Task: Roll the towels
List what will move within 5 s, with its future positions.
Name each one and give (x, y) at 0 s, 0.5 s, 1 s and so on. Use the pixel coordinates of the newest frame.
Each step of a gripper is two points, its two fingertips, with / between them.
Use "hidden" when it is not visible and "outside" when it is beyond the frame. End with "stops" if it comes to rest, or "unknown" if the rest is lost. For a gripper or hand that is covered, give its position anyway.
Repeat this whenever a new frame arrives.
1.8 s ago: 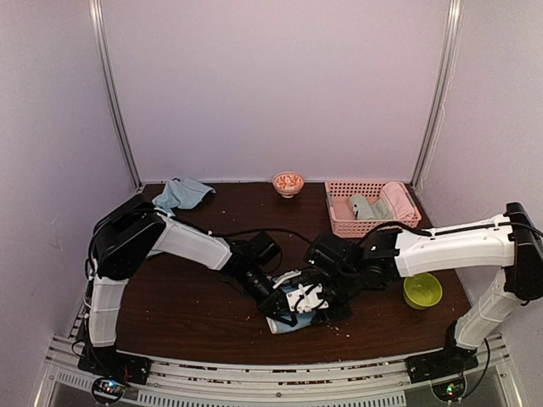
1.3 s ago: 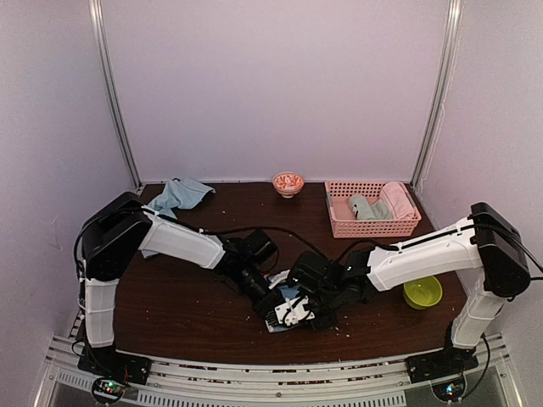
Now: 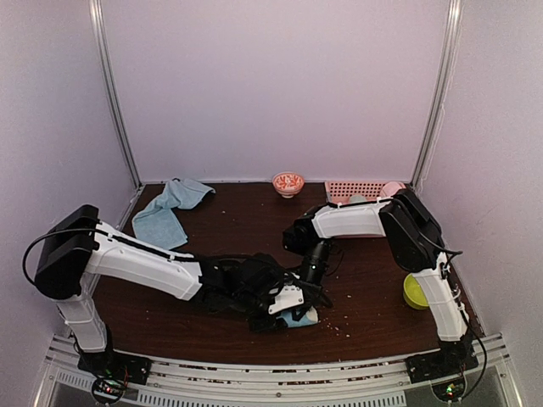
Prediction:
small blue patterned towel: (291, 305) (294, 306) (298, 305) (298, 304) (298, 304) (290, 301) (284, 297) (287, 295) (294, 301) (303, 304) (310, 305)
robot's left gripper: (283, 309)/(286, 327) (290, 323)/(290, 326) (294, 318)/(295, 319) (296, 317)/(297, 318) (295, 318)/(295, 318) (278, 310)/(284, 315) (236, 252)/(246, 266) (272, 282)/(277, 302) (284, 303)/(284, 307) (305, 312)/(306, 315) (305, 311)/(306, 312)
robot's right gripper: (296, 320)/(296, 319) (301, 315)/(300, 310) (322, 214)/(322, 203) (323, 321)/(318, 307) (313, 323)/(310, 307) (300, 313)/(299, 307) (298, 306)/(298, 302) (298, 303)/(298, 301) (300, 304)/(300, 302) (326, 207)/(328, 196) (334, 271)/(328, 257)

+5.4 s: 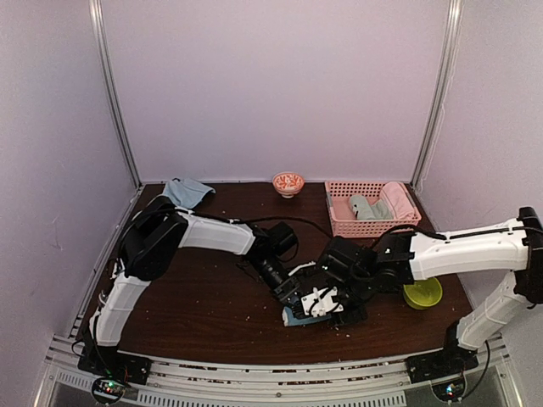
small blue patterned towel: (310, 310) (309, 310) (300, 306) (294, 300) (295, 301) (298, 300) (304, 296) (298, 277) stops
robot's left gripper: (305, 316)/(306, 316) (303, 316)/(304, 316) (259, 286)/(267, 291) (266, 274)/(272, 292) (285, 291)/(288, 309) (293, 295)/(294, 304) (295, 293)/(296, 301) (291, 279)/(293, 284) stops
robot's right gripper: (329, 325)/(324, 306) (317, 321)/(314, 306) (304, 309)/(303, 300) (304, 304)/(303, 299) (304, 304)/(303, 300) (310, 303)/(309, 300) (342, 227)/(341, 216) (339, 270)/(333, 248) (318, 300)/(313, 276) (304, 295)/(299, 271) (299, 282)/(297, 276)

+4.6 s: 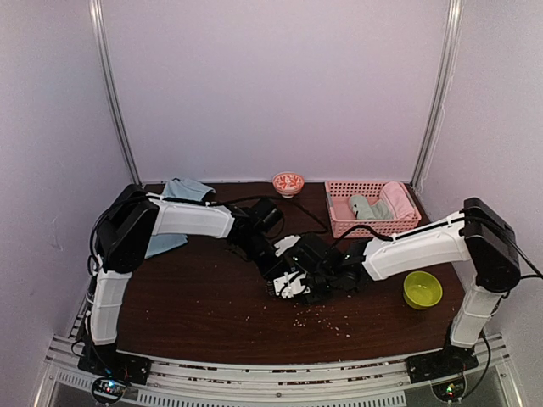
small blue patterned towel: (296, 279) (295, 270) (295, 248) (324, 209) (347, 197) (351, 206) (364, 210) (378, 210) stops
pink plastic basket: (372, 209) (372, 209) (372, 209) (372, 209) (372, 209) (372, 209) (377, 209) (388, 209) stops
rolled pale green towel: (369, 209) (369, 209) hidden hidden (371, 209) (373, 209) (382, 209) (394, 209) stops
rolled pink towel: (397, 201) (397, 201) (397, 201) hidden (397, 201) (398, 201) (403, 201) (413, 200) stops
robot's left gripper: (291, 283)/(293, 287) (288, 281)/(291, 288) (240, 216)/(252, 226) (228, 217)/(240, 227) (228, 219)/(240, 229) (229, 223)/(241, 233) (231, 227)/(242, 237) stops
robot's right gripper: (302, 293)/(298, 271) (299, 282)/(297, 276) (306, 255)/(306, 249) (327, 175)/(331, 172) (346, 193)/(350, 192) (346, 211)/(351, 211) (364, 209)/(369, 208) (378, 208)/(382, 208) (377, 209)/(384, 209) (375, 209)/(387, 209) (376, 206)/(390, 206)

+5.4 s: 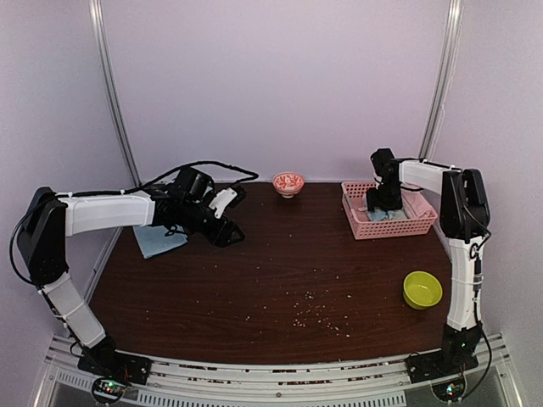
robot's left gripper: (233, 229)/(244, 238) (233, 230)/(244, 239) (233, 231)/(244, 240) (233, 232)/(244, 240) (232, 231)/(243, 239) (187, 219)/(205, 224) (167, 236)/(185, 241) (176, 239)/(188, 243) (184, 225)/(184, 225) (173, 237)/(187, 240) (182, 240)/(182, 240)
robot's right gripper: (373, 209)/(391, 208) (367, 206)/(394, 205) (365, 185)/(375, 185) (363, 216)/(366, 216) (365, 213)/(369, 213) (360, 154)/(375, 153) (356, 196)/(372, 190) (356, 192)/(372, 185) stops

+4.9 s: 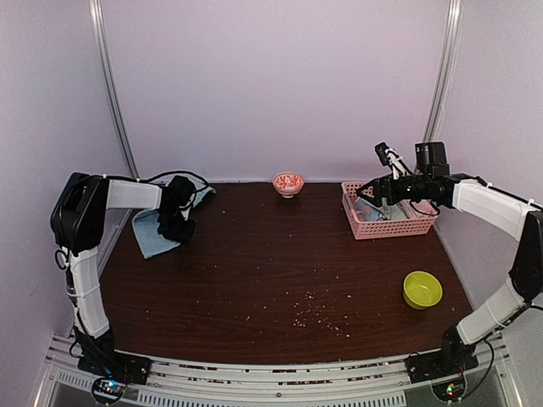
large light blue towel: (166, 215) (196, 225) (287, 188) (298, 267) (288, 270) (288, 270) (288, 271) (283, 274) (270, 273) (256, 272) (253, 272)
robot's left gripper: (179, 240)/(185, 241) (211, 186)/(212, 186) (194, 142)/(195, 142) (176, 252)/(179, 253) (239, 263)/(247, 275) (265, 286)/(272, 299) (270, 290)/(274, 298) (254, 286)/(255, 286) (198, 235)/(198, 235) (167, 234)/(167, 234) (176, 238)/(177, 238)
robot's right gripper: (357, 191)/(374, 185) (357, 189)/(374, 182) (359, 172)/(373, 163) (352, 214)/(362, 204) (366, 249)/(376, 237) (366, 257)/(376, 246) (366, 257)/(375, 247) (368, 252)/(379, 243) (368, 249)/(380, 241) (355, 239)/(365, 232) (350, 245)/(358, 232)

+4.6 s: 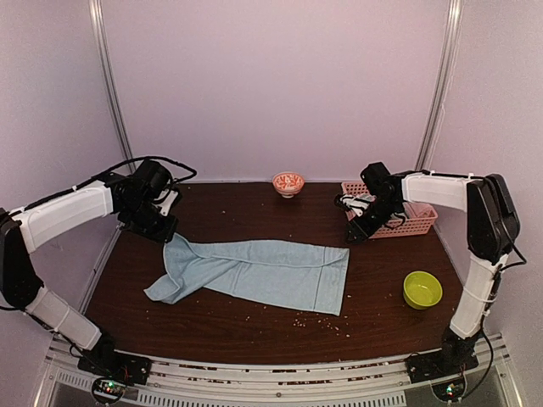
large light blue towel: (253, 272) (253, 272) (253, 272) (253, 272) (253, 267) (252, 234) (250, 202) (266, 258) (271, 269) (273, 274) (270, 275)
robot's left gripper: (170, 238)/(170, 238) (179, 239)/(179, 239) (181, 240)/(181, 240) (181, 241)/(182, 241) (181, 245)/(182, 245) (173, 195)/(173, 195) (157, 177)/(157, 177) (128, 186)/(146, 196) (180, 221)/(190, 224) (237, 255)/(244, 258) (178, 307)/(188, 309)
robot's right gripper: (347, 241)/(356, 232) (354, 248)/(360, 232) (342, 256)/(345, 241) (344, 264)/(345, 247) (342, 258)/(342, 250) (339, 174)/(339, 173) (355, 168)/(355, 167) (385, 261)/(386, 243) (350, 243)/(354, 235) (343, 272)/(346, 266) (345, 273)/(348, 268)

